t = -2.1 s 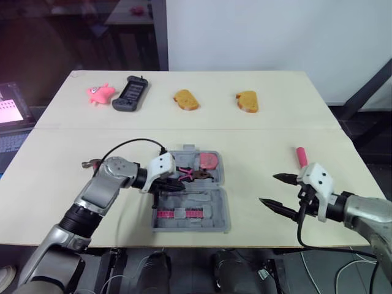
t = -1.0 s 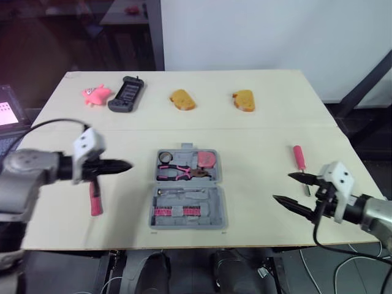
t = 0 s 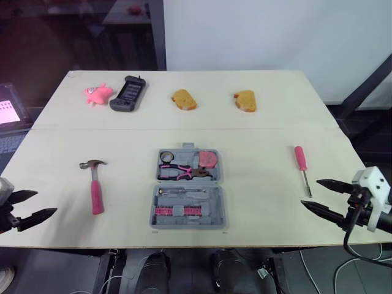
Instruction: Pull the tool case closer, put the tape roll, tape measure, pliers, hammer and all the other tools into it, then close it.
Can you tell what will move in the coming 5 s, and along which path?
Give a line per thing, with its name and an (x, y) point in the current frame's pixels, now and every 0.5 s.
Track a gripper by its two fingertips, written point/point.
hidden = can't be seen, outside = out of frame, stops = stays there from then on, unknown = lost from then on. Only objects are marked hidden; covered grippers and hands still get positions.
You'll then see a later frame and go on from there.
pink-handled hammer: (96, 184) (96, 184) (96, 184) (96, 184) (96, 184) (96, 184) (96, 184) (100, 183) (97, 171) (141, 183) (174, 192)
left gripper: (38, 192)/(58, 209) (39, 196)/(59, 213) (40, 200)/(64, 213) (60, 192)/(83, 193) (80, 177)/(100, 168) (89, 173)/(109, 172) (91, 173)/(104, 176) (97, 173)/(102, 173) (99, 160)/(105, 161) (156, 177)/(156, 181) (188, 190)/(187, 195)
right gripper: (316, 181)/(301, 201) (315, 179)/(300, 200) (312, 179)/(297, 200) (272, 169)/(262, 194) (237, 163)/(232, 191) (236, 165)/(231, 194) (237, 165)/(230, 194) (238, 164)/(230, 192) (239, 167)/(230, 194) (249, 170)/(239, 195) (258, 176)/(245, 200)

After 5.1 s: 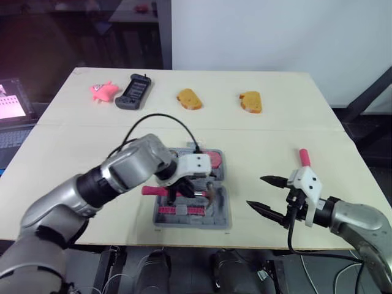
pink-handled hammer: (179, 194) (189, 201) (191, 199) (193, 201) (193, 200) (193, 199) (193, 199) (193, 199) (192, 200) (190, 202) (189, 203)
left gripper: (193, 192)/(192, 197) (202, 200)/(200, 205) (203, 197)/(202, 203) (204, 195)/(203, 204) (199, 187)/(198, 193) (195, 185)/(194, 188) (194, 192)/(193, 195) (194, 196)/(193, 198) (193, 197)/(192, 200) (191, 200)/(191, 203) (142, 183)/(144, 192)
right gripper: (260, 178)/(246, 201) (260, 177)/(246, 200) (261, 180)/(246, 203) (262, 180)/(247, 203) (262, 179)/(246, 201) (261, 179)/(245, 201) (261, 180)/(245, 201) (260, 180)/(244, 202) (260, 179)/(245, 202) (261, 178)/(246, 201) (279, 178)/(264, 200)

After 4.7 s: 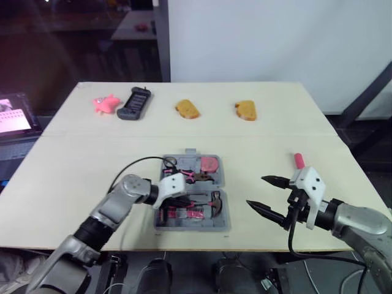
pink-handled screwdriver: (303, 167) (303, 167) (303, 167) (303, 167) (303, 167) (303, 167) (303, 167) (303, 167) (303, 167) (271, 143) (190, 188)
left gripper: (190, 202)/(190, 204) (109, 171)/(113, 184) (49, 197)/(64, 219) (58, 191)/(73, 213) (118, 185)/(129, 212) (157, 181)/(167, 212) (165, 183)/(175, 215) (167, 181)/(177, 213) (168, 177)/(179, 209) (148, 172)/(161, 201) (115, 186)/(122, 216)
right gripper: (261, 177)/(246, 200) (291, 179)/(276, 200) (335, 195)/(317, 213) (329, 194)/(311, 213) (314, 178)/(290, 186) (318, 168)/(296, 170) (314, 161)/(295, 162) (312, 163)/(293, 164) (307, 168)/(301, 168) (274, 141)/(270, 145) (198, 186)/(197, 192)

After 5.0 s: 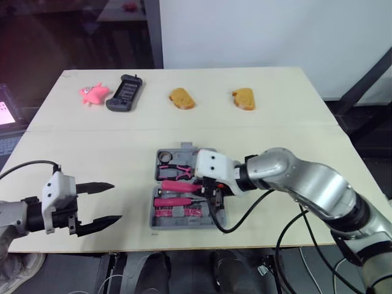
pink-handled screwdriver: (190, 188) (180, 210) (175, 216) (175, 220) stops
left gripper: (115, 186)/(122, 216) (115, 199)/(120, 232) (115, 205)/(118, 240) (115, 204)/(117, 239) (116, 203)/(118, 239) (116, 200)/(118, 235) (117, 200)/(118, 233) (118, 200)/(119, 233) (124, 192)/(126, 213) (131, 185)/(132, 194) (142, 183)/(142, 185)
right gripper: (198, 186)/(197, 192) (186, 206)/(186, 212) (181, 212)/(181, 217) (181, 217)/(181, 222) (176, 217)/(176, 224) (169, 210)/(167, 225) (174, 213)/(173, 223) (182, 217)/(182, 221) (202, 202)/(201, 205) (222, 187)/(221, 189) (227, 178)/(225, 179)

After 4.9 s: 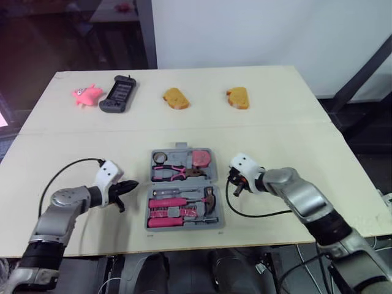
pink-handled hammer: (181, 202) (186, 203) (184, 205) (181, 217) (180, 219) (180, 219) (180, 219) (180, 219) (180, 219) (180, 219) (174, 218)
pink-handled screwdriver: (176, 222) (183, 223) (180, 225) (176, 240) (175, 241) (175, 241) (175, 241) (175, 241) (175, 241) (175, 241) (171, 241)
grey tool case: (184, 189) (187, 191) (186, 193) (183, 205) (183, 206) (183, 206) (183, 206) (183, 206) (183, 206) (181, 206) (175, 206)
black tape roll: (160, 157) (162, 160) (162, 162) (160, 170) (160, 171) (160, 171) (160, 171) (160, 171) (160, 171) (157, 171) (144, 174)
pink tape measure: (202, 158) (203, 159) (203, 162) (203, 171) (202, 172) (202, 172) (202, 172) (202, 172) (202, 172) (200, 171) (193, 170)
pink and black pliers: (178, 173) (181, 175) (179, 177) (178, 187) (177, 188) (177, 188) (177, 188) (177, 188) (177, 188) (176, 188) (168, 189)
clear tester screwdriver: (175, 192) (178, 194) (178, 196) (175, 207) (174, 208) (174, 208) (174, 208) (174, 208) (174, 208) (174, 208) (167, 208)
left gripper: (138, 182)/(138, 184) (158, 186)/(158, 188) (157, 188)/(157, 190) (154, 197)/(154, 199) (153, 199)/(153, 201) (152, 199)/(152, 201) (155, 215)/(155, 217) (158, 223)/(158, 225) (162, 226)/(162, 228) (164, 228)/(164, 230) (152, 224)/(152, 226)
right gripper: (230, 177)/(228, 179) (214, 180)/(213, 182) (211, 182)/(210, 184) (211, 193)/(209, 195) (210, 194)/(209, 196) (209, 194)/(208, 196) (215, 186)/(214, 188) (213, 182)/(213, 184) (206, 180)/(206, 183) (195, 170)/(195, 173) (191, 160)/(191, 163)

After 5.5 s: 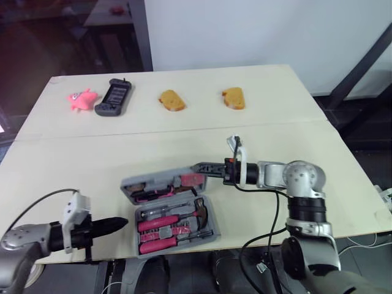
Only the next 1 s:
grey tool case: (171, 211) (178, 224) (180, 222)
left gripper: (128, 220)/(128, 222) (111, 213)/(111, 215) (100, 206)/(100, 208)
right gripper: (190, 167)/(191, 169) (224, 186)/(219, 214) (257, 183)/(253, 216)

